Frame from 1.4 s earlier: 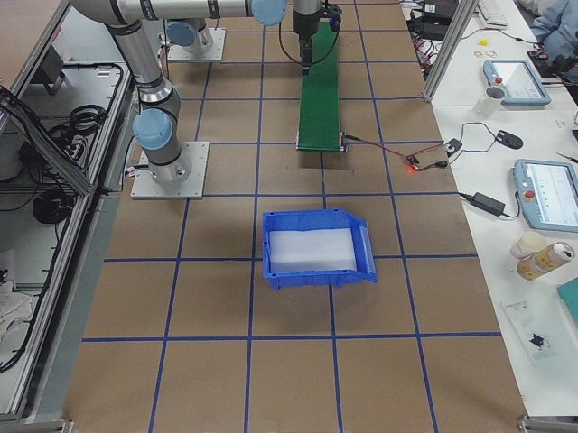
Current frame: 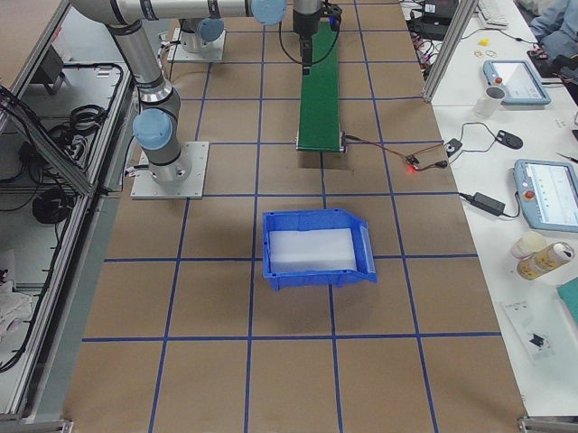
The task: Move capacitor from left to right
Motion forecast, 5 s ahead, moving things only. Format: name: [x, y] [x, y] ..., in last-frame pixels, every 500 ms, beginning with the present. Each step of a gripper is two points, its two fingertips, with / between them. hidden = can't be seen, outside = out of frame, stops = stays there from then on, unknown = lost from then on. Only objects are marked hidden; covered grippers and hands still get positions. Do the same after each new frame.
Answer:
robot's left gripper: outside outside outside outside outside/[288, 2] outside/[288, 0] outside outside [324, 1]/[323, 5] [320, 15]/[320, 18] [319, 20]/[319, 23]

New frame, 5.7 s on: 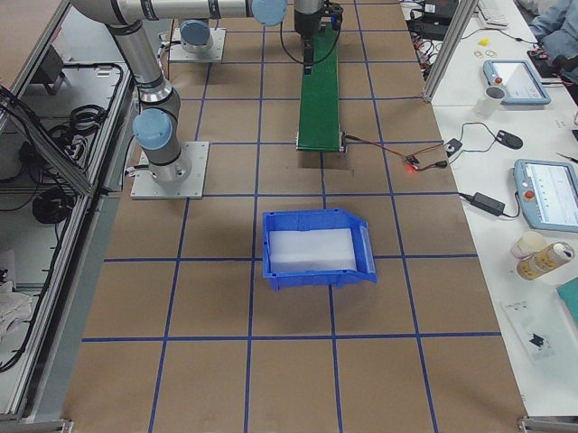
dark cylindrical capacitor: [321, 29] [320, 33] [320, 37] [320, 42] hidden hidden hidden hidden hidden hidden hidden
robot's left gripper: [316, 14]/[315, 22] outside/[306, 8] outside outside stops
robot's right gripper: [306, 57]/[308, 74] [306, 57]/[308, 74] [306, 57]/[308, 74] [308, 63]/[309, 80] [323, 81]/[325, 98] [324, 92]/[326, 109] [323, 96]/[325, 112] [319, 98]/[320, 116] stops

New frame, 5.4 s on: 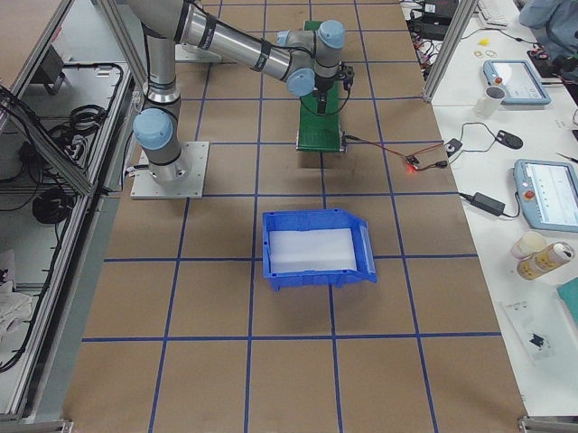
dark cylindrical capacitor: hidden hidden hidden [320, 115] [329, 120] [337, 129] [339, 179] [332, 227] [327, 243] [325, 248] [324, 249]
robot's right gripper: [320, 97]/[319, 115] [321, 97]/[319, 115] [320, 98]/[318, 116] [318, 107]/[318, 122] [317, 117]/[318, 123] [337, 125]/[338, 132] [336, 177]/[339, 184] [328, 226]/[332, 235] [321, 241]/[326, 249] [321, 235]/[328, 252] [323, 189]/[334, 213]

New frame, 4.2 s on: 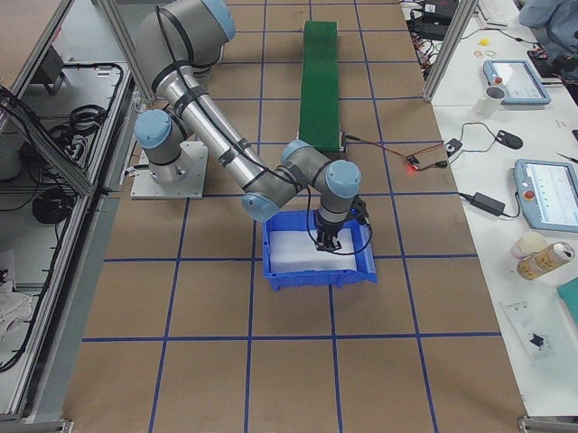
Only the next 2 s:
robot's right gripper: [321, 242]/[325, 251] [320, 224]/[331, 248] [324, 157]/[333, 180] [315, 90]/[321, 110] [306, 72]/[311, 90]

